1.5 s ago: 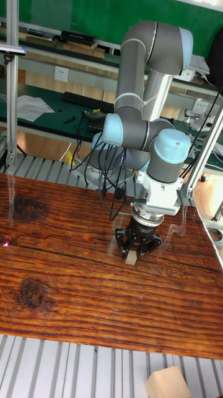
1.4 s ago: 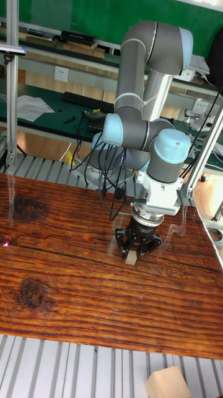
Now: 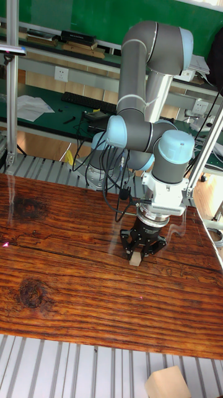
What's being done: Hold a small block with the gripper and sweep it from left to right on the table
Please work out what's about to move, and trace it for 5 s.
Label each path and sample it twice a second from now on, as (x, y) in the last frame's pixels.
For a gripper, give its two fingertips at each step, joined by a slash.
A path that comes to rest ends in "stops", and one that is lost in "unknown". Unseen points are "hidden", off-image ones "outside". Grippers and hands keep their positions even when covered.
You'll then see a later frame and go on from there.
small wooden block: (136, 259) (141, 260) (146, 261) (148, 261) (151, 262) (154, 263) (157, 264) (158, 264) (159, 265) (160, 265) (162, 265)
black two-finger gripper: (129, 259)/(142, 261) (134, 260)/(147, 261) (139, 261)/(152, 262) (142, 262)/(155, 263) (144, 262)/(157, 264) (147, 263)/(160, 265) (150, 264)/(163, 265) (152, 265)/(165, 266) (152, 265)/(165, 266) (153, 265)/(166, 267) (155, 266)/(168, 267)

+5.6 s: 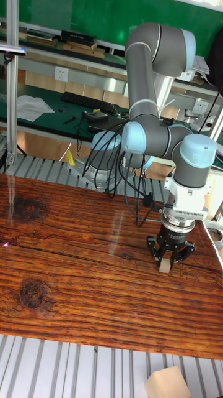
small wooden block: (165, 265) (165, 264) (165, 263) (164, 263) (158, 263) (152, 263) (149, 264) (149, 264) (150, 265) (149, 265) (147, 265)
black two-finger gripper: (159, 266)/(171, 268) (159, 265)/(171, 266) (159, 264)/(172, 265) (157, 263)/(171, 265) (151, 264)/(165, 265) (145, 264)/(159, 265) (142, 264)/(155, 265) (142, 265)/(156, 266) (143, 266)/(156, 267) (142, 266)/(155, 267) (140, 266)/(154, 267)

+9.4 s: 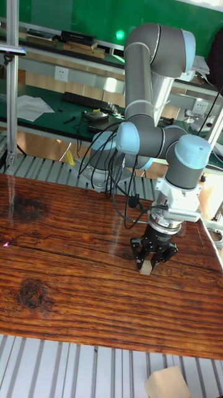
small wooden block: (146, 268) (147, 267) (148, 267) (149, 267) (151, 267) (155, 268) (156, 267) (158, 266) (159, 265) (159, 269) (159, 274)
black two-finger gripper: (139, 268)/(152, 269) (140, 268)/(153, 269) (141, 268)/(154, 269) (142, 268)/(155, 269) (144, 268)/(157, 269) (148, 269)/(161, 270) (149, 268)/(163, 269) (151, 267)/(164, 268) (152, 266)/(165, 267) (152, 267)/(169, 268) (151, 268)/(173, 270)

